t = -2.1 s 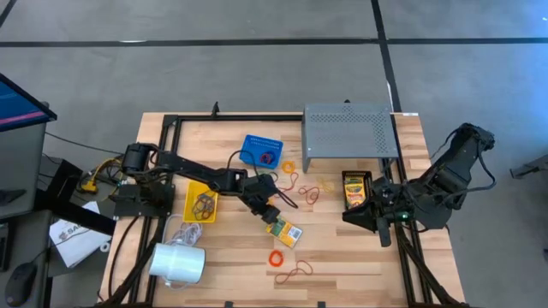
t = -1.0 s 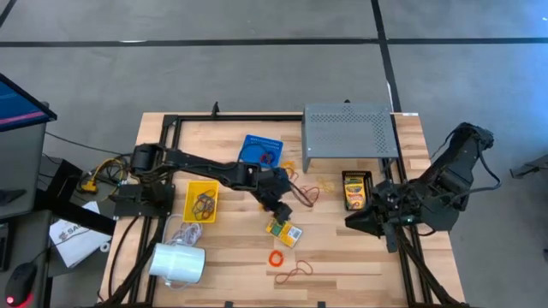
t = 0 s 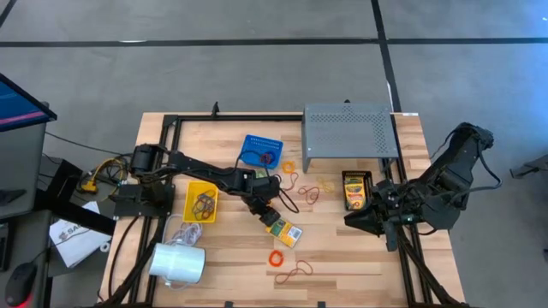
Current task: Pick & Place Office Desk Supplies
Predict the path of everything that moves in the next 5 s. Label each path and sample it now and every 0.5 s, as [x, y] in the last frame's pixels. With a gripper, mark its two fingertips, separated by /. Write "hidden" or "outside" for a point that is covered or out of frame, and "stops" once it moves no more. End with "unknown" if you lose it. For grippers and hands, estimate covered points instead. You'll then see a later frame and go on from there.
yellow crayon box: [284, 231] [284, 231] [285, 228] [288, 220] [291, 213] [290, 214] [286, 220] [284, 224] [284, 223] [285, 222] [288, 219]
robot's left gripper: [267, 218]/[272, 223] [269, 217]/[274, 222] [271, 224]/[276, 229] [273, 229]/[273, 229] [284, 215]/[284, 215] [279, 207]/[279, 207] [275, 216]/[275, 216] [272, 219]/[272, 219] [273, 219]/[273, 219] [273, 218]/[273, 218] [274, 214]/[274, 216]
robot's right gripper: [345, 223]/[345, 219] [345, 223]/[345, 219] [345, 223]/[345, 220] [345, 224]/[345, 220] [339, 225]/[340, 221] [317, 211]/[320, 202] [298, 211]/[300, 200] [295, 211]/[294, 201] [285, 225]/[283, 215] [282, 223]/[282, 222] [283, 222]/[283, 221]

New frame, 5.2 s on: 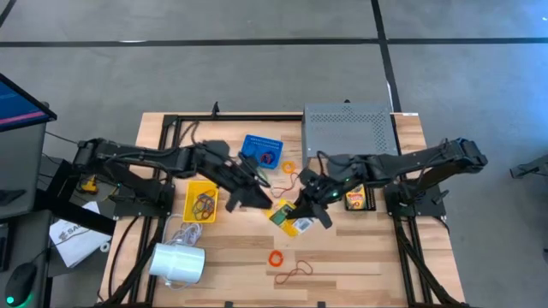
yellow crayon box: [289, 217] [327, 192] [366, 191] [367, 196] [363, 194] [360, 192] stops
robot's left gripper: [272, 204]/[271, 208] [252, 180]/[249, 185] [250, 173]/[248, 178] [233, 173]/[231, 178] [211, 171]/[209, 175] [219, 173]/[217, 178] [223, 175]/[221, 179] stops
robot's right gripper: [286, 217]/[286, 216] [328, 188]/[329, 187] [368, 189]/[369, 188] [358, 194]/[359, 194] [359, 189]/[360, 189] [359, 185]/[360, 185] [356, 184]/[358, 184] [350, 188]/[356, 187] [352, 185]/[361, 185] [359, 182]/[365, 182] [326, 192]/[329, 190]

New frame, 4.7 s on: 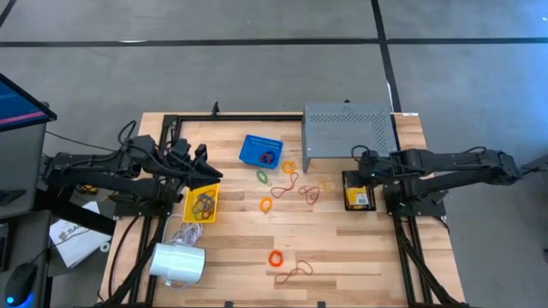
thin red rubber band: [295, 272] [295, 272] [295, 272] [295, 272] [295, 272] hidden hidden hidden hidden [290, 251] [285, 233]
robot's left gripper: [223, 176]/[221, 180] [223, 176]/[221, 180] [223, 177]/[221, 181] [225, 179]/[223, 183] [226, 180]/[224, 184] [226, 180]/[224, 184] [226, 180]/[224, 184] [226, 180]/[224, 184] [226, 180]/[224, 184] [226, 180]/[224, 184] [235, 183]/[234, 187]
robot's right gripper: [350, 182]/[356, 182] [312, 204]/[315, 202] [295, 244]/[297, 239] [302, 267]/[303, 261] [300, 270]/[299, 263] [299, 267]/[298, 260] [299, 270]/[299, 263] [300, 265]/[300, 265] [298, 263]/[298, 263] [293, 252]/[293, 252] [288, 220]/[288, 220]

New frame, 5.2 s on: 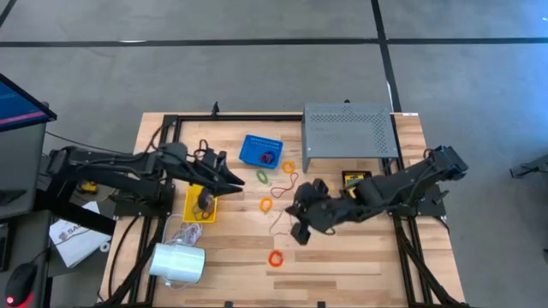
thin red rubber band: [283, 222] [276, 206] [258, 191] [254, 189] [253, 191] [227, 190] [203, 198] [200, 206] [202, 208] stops
robot's left gripper: [244, 185]/[242, 191] [260, 184]/[255, 197] [262, 184]/[257, 197] [258, 193]/[258, 195] [256, 193]/[256, 193] [232, 190]/[232, 190] [197, 190]/[197, 190] [198, 193]/[198, 193] [201, 198]/[201, 198] [202, 198]/[205, 204] [202, 197]/[206, 205]
robot's right gripper: [287, 210]/[287, 210] [274, 194]/[274, 194] [257, 181]/[257, 181] [251, 181]/[251, 181] [250, 185]/[251, 181] [250, 178]/[255, 168] [255, 179]/[258, 174] [256, 182]/[259, 177] [257, 188]/[259, 183] stops

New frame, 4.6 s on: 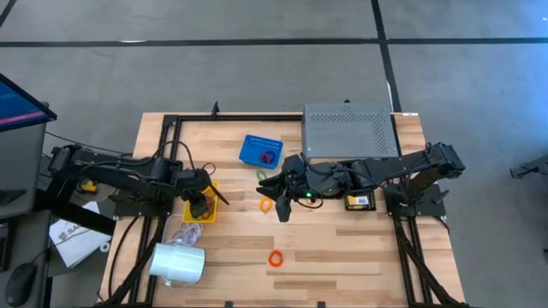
red-orange hair tie: [276, 258] [276, 258] [276, 258] [276, 258] [276, 258] [276, 258] [276, 258] [276, 258] [275, 258] [274, 250] [271, 215]
robot's left gripper: [203, 197]/[207, 204] [206, 195]/[209, 203] [236, 207]/[232, 216] [263, 230]/[257, 238] [270, 252]/[262, 258] [274, 260]/[267, 266] [278, 260]/[271, 266] [276, 261]/[269, 267] [272, 261]/[268, 265] [265, 260]/[264, 260] [270, 238]/[270, 239]
robot's right gripper: [257, 189]/[259, 184] [258, 190]/[261, 185] [295, 170]/[297, 166] [303, 177]/[306, 173] [303, 186]/[305, 182] [302, 183]/[305, 180] [305, 195]/[307, 193] stops

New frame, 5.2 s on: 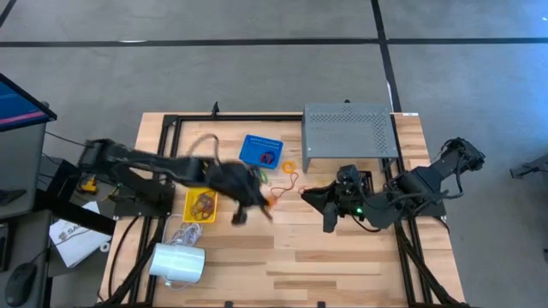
red-orange hair tie: [270, 200] [266, 182] [262, 164] [259, 151] [257, 147] [256, 146] [257, 152] stops
robot's left gripper: [269, 207]/[269, 207] [262, 154]/[262, 154] [263, 151]/[263, 151] [262, 150]/[262, 150] [260, 144]/[261, 145] [259, 142]/[261, 143] [257, 142]/[263, 146] [263, 169]/[262, 178] [264, 177]/[264, 187] [268, 180]/[267, 189] [269, 181]/[268, 189]
robot's right gripper: [302, 195]/[304, 192] [293, 174]/[295, 172] [289, 170]/[292, 168] [287, 180]/[289, 176] [288, 186]/[289, 182] [288, 191]/[290, 186] [288, 191]/[290, 187] [287, 187]/[289, 183] [286, 182]/[287, 178] [286, 184]/[287, 180] [287, 190]/[289, 185]

